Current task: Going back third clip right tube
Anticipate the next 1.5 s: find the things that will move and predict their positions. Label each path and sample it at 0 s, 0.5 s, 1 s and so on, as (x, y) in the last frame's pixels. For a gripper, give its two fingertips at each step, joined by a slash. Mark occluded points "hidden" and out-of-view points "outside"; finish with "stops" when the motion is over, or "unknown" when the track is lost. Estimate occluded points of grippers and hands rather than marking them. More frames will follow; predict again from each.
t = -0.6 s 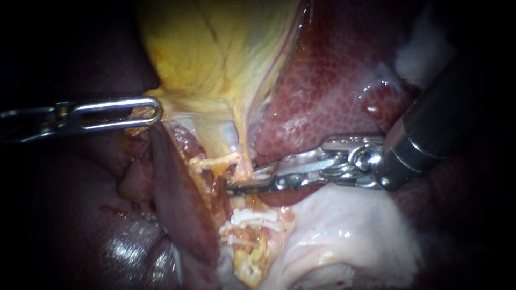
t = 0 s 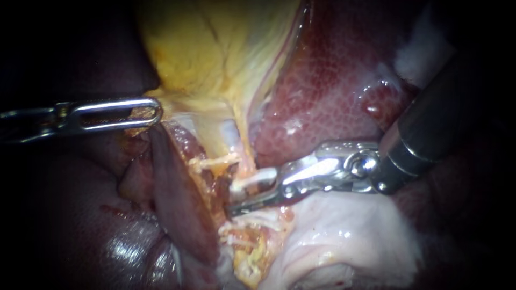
right gripper: (236, 172)/(227, 212) (256, 164)/(250, 203) (290, 157)/(287, 198) (295, 148)/(300, 195)

